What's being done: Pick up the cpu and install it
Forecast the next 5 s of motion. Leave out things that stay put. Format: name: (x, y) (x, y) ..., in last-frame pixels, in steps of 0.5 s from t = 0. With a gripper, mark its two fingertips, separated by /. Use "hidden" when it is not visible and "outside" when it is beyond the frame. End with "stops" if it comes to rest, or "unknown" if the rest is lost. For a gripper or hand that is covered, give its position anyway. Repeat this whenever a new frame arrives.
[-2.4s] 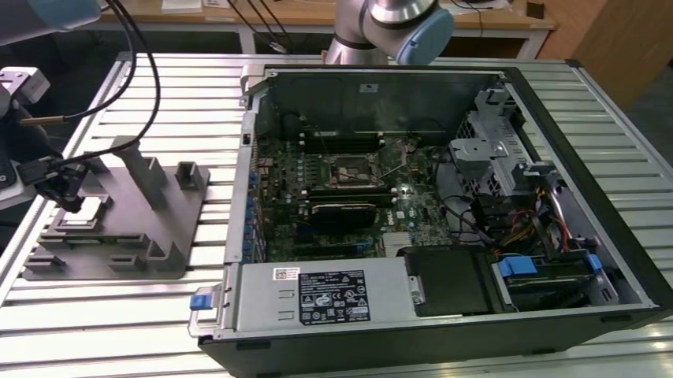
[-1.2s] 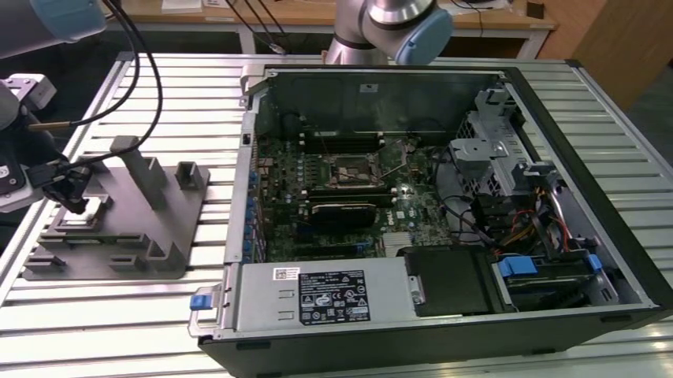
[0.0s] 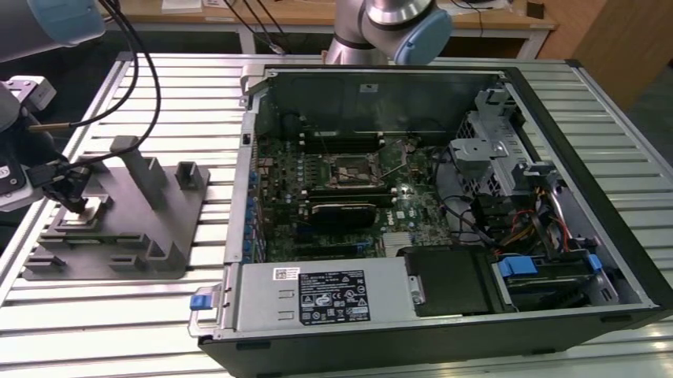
gripper: (81, 207)/(80, 207) (81, 207)/(81, 207) (85, 207)/(77, 207) (91, 207)/(70, 206) (96, 206)/(64, 206) (96, 207)/(64, 206) (97, 208)/(65, 207) stops

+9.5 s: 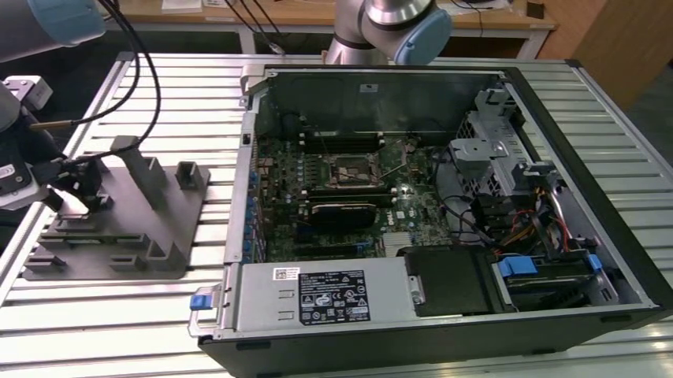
square silver CPU: (76, 205) (70, 199) (64, 193) (58, 187) (52, 180) (46, 173) (38, 164) (31, 156) (24, 148) (17, 139) (9, 130)
gripper: (95, 206)/(65, 207) (91, 201)/(60, 202) (86, 195)/(55, 196) (81, 188)/(48, 189) (75, 181)/(42, 182) (69, 174)/(36, 174) (64, 165)/(29, 166) (57, 156)/(22, 157) (51, 148)/(15, 149) (45, 141)/(8, 142) (38, 131)/outside

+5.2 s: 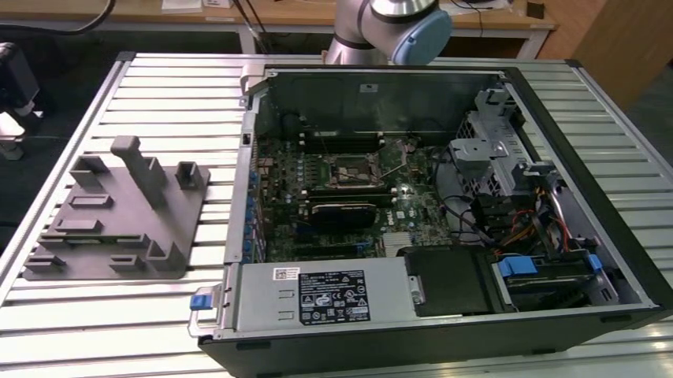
square silver CPU: (6, 126) (2, 118) hidden hidden hidden (1, 102) (5, 102) (10, 102) (20, 102) (30, 102) (40, 102)
gripper: (35, 128)/outside (29, 120)/outside (22, 110)/outside (16, 104)/outside (16, 103)/outside (23, 103)/outside (30, 103)/outside (39, 103)/outside (48, 103)/(8, 105) (57, 103)/(17, 105) (68, 103)/(27, 105)

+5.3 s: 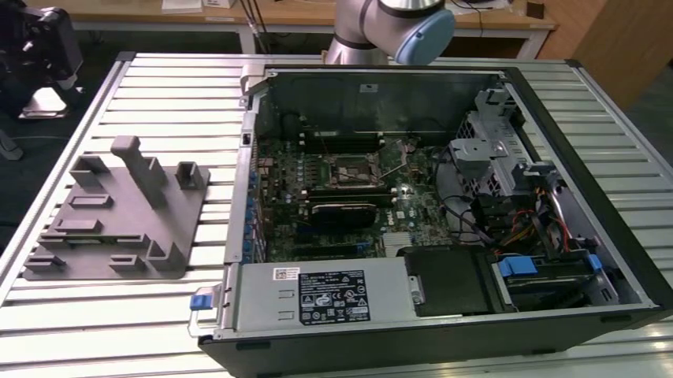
square silver CPU: (46, 102) (59, 102) (72, 102) (85, 102) (96, 102) (111, 101) (127, 101) (141, 101) (157, 101) (177, 101) (193, 101)
gripper: (74, 103)/(33, 105) (86, 103)/(46, 105) (99, 103)/(58, 105) (109, 103)/(69, 104) (121, 103)/(81, 104) (135, 103)/(96, 104) (150, 103)/(110, 104) (165, 103)/(126, 104) (181, 103)/(141, 104) (197, 103)/(158, 104) (215, 103)/(176, 104)

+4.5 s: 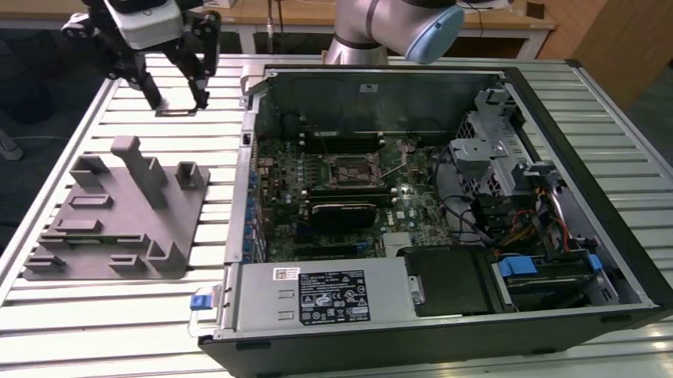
square silver CPU: (177, 101) (193, 101) (212, 100) (232, 100) (252, 99) (271, 99) (283, 99) (293, 100) (302, 103) (310, 105) (318, 108)
gripper: (197, 103)/(158, 104) (215, 103)/(176, 104) (235, 103)/(196, 104) (254, 102)/(216, 104) (273, 102)/(235, 103) (289, 102)/(251, 103) (302, 102)/(264, 103) (312, 103)/(275, 104) (320, 105)/(284, 106) (329, 108)/(293, 109) (335, 111)/(300, 112)

